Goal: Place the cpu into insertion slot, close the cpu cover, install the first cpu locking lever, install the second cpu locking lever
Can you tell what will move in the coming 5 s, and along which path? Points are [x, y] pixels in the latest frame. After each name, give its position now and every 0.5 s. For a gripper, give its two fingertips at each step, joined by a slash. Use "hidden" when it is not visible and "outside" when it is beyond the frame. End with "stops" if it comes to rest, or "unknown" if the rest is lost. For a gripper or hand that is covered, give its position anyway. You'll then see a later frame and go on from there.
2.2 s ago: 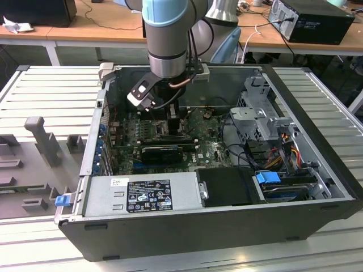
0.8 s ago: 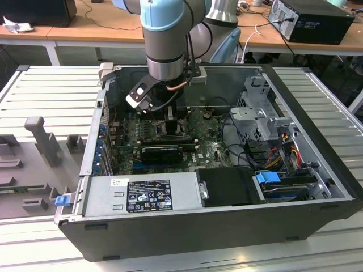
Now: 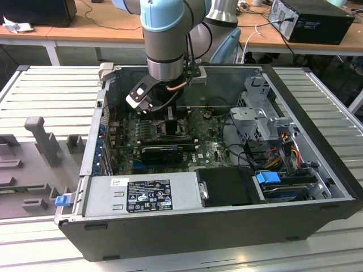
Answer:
gripper: [171, 137]/[169, 125] [171, 138]/[169, 123] [171, 137]/[169, 122] [171, 137]/[169, 122] [171, 136]/[169, 121] [171, 134]/[169, 121] [170, 131]/[170, 126] [170, 127]/[170, 127] [170, 125]/[170, 125] [171, 125]/[171, 125] [174, 125]/[174, 125]

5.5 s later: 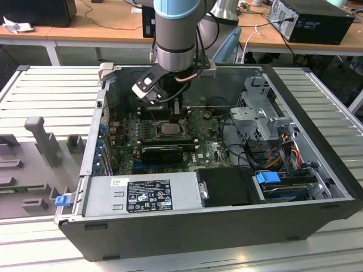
gripper: [174, 123]/[174, 123] [174, 122]/[174, 122] [174, 122]/[174, 121] [174, 121]/[174, 121] [174, 121]/[174, 121] [174, 120]/[174, 120] [175, 118]/[175, 118] [175, 118]/[175, 118] [176, 117]/[175, 117] stops

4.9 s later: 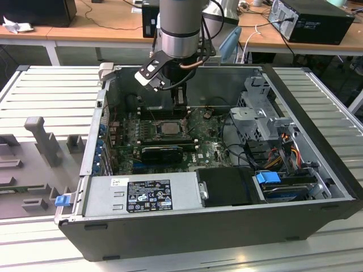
gripper: [177, 115]/[177, 115] [177, 114]/[177, 114] [180, 114]/[180, 113] [181, 112]/[181, 112] [183, 112]/[183, 112] [184, 110]/[184, 110] [184, 110]/[184, 110] [188, 110]/[188, 109] [192, 109]/[192, 109] [196, 109]/[196, 109] [199, 109]/[199, 109]

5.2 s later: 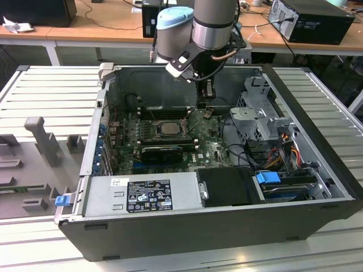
gripper: [201, 109]/[201, 109] [204, 109]/[204, 109] [207, 109]/[207, 108] [211, 108]/[211, 108] [213, 109]/[213, 109] [213, 113]/[213, 112] [212, 116]/[212, 115] [209, 116]/[209, 116] [208, 116]/[208, 116] stops

